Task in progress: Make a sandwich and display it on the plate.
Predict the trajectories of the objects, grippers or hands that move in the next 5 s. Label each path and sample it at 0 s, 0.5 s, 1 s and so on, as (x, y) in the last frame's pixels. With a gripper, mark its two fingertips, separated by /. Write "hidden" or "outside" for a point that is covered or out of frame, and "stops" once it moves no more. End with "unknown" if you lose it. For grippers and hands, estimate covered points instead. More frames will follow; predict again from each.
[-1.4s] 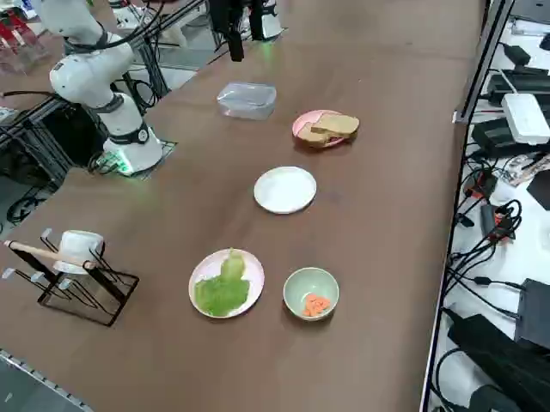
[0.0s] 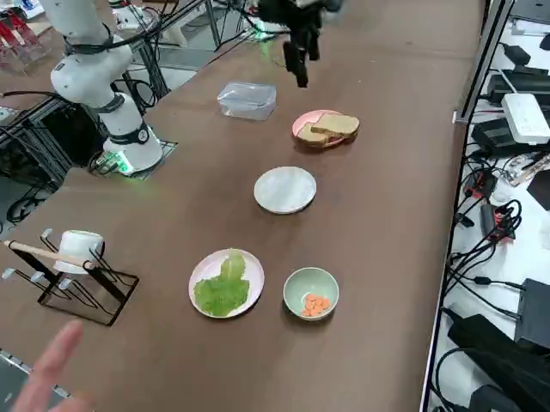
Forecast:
gripper: (302, 86)/(315, 59) (329, 108)/(330, 83) (345, 111)/(342, 86) (351, 118)/(346, 93) (360, 118)/(350, 93) (368, 117)/(358, 92) (367, 113)/(356, 89) (360, 131)/(350, 108) (358, 135)/(348, 111) (365, 136)/(354, 113) (364, 135)/(355, 111)

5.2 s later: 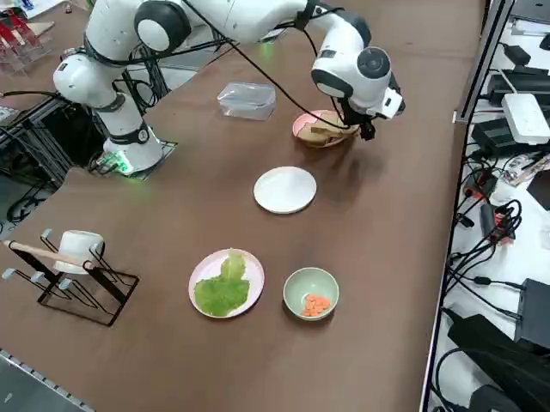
gripper: (364, 137)/(356, 112) (361, 140)/(353, 116) (358, 143)/(350, 119) (357, 143)/(349, 119) (355, 142)/(347, 119) (352, 140)/(345, 120) (352, 140)/(345, 121) (352, 140)/(346, 123) (351, 138)/(347, 126) (350, 138)/(347, 131) (350, 137)/(349, 135)

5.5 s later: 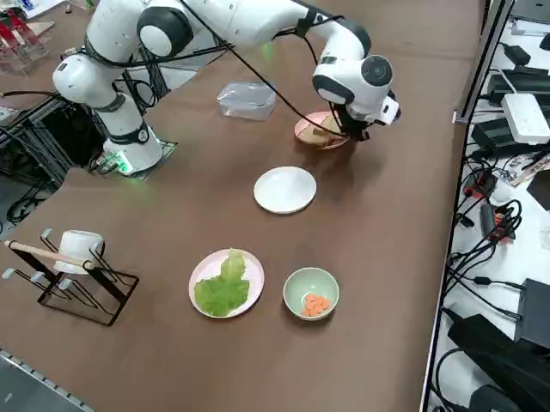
top bread slice: (335, 125) (332, 124) (330, 123) (331, 124) (335, 129) (331, 140) (316, 158) (302, 176) (296, 173) stops
gripper: (352, 134)/(352, 132) (352, 118)/(351, 116) (347, 113)/(346, 111) (344, 123)/(344, 120) (342, 124)/(343, 121) (328, 139)/(330, 136) (306, 162)/(308, 159) (296, 176)/(299, 173) (287, 174)/(290, 172) (285, 175)/(288, 173) (284, 178)/(287, 176)

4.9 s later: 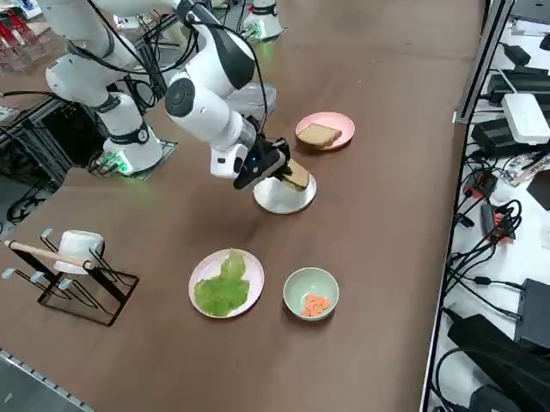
top bread slice: (293, 174) (293, 177) (292, 179) (291, 183) (291, 187) (290, 188) (290, 188) (290, 188) hidden hidden hidden
gripper: (284, 177)/(287, 175) (285, 180)/(287, 178) (284, 183)/(286, 181) (277, 189)/(289, 180) (265, 198)/(290, 179) (264, 194)/(289, 171) (251, 188)/(276, 159) (243, 224)/(265, 191) (278, 258)/(281, 222) (306, 278)/(294, 246) (312, 289)/(298, 260)

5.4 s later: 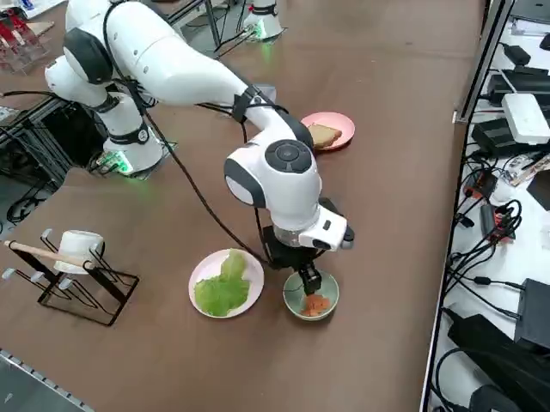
green bowl: (311, 294) (313, 275) (315, 255) (315, 234) (312, 203) (309, 172) (304, 156) (300, 154) (298, 157) (296, 159) (295, 161)
orange carrot slices: (315, 305) (317, 285) (319, 266) (319, 244) (315, 212) (311, 180) (308, 164) hidden hidden hidden hidden
gripper: (309, 292)/(299, 273) (304, 283)/(303, 281) (302, 268)/(301, 267) (311, 200)/(311, 198) (312, 165)/(311, 163) (307, 142)/(307, 141) (302, 134)/(302, 133) (301, 133)/(300, 132) (295, 138)/(295, 136) (296, 139)/(295, 137) (292, 143)/(292, 141)

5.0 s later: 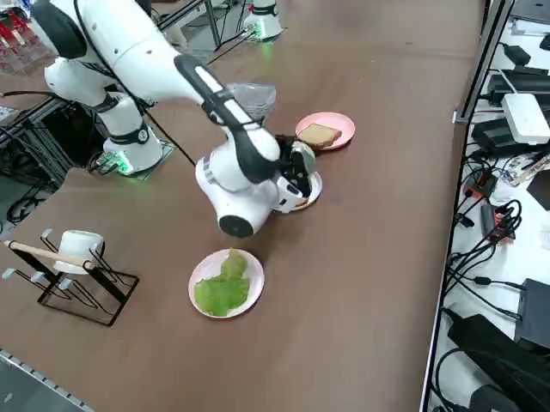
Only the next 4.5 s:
gripper: (292, 143)/(292, 141) (288, 146)/(287, 144) (287, 149)/(287, 148) (286, 148)/(286, 146) (285, 145)/(285, 144) (283, 141)/(282, 140) (282, 141)/(281, 140) (282, 141)/(281, 140) (285, 141)/(284, 140) (283, 153)/(282, 151)

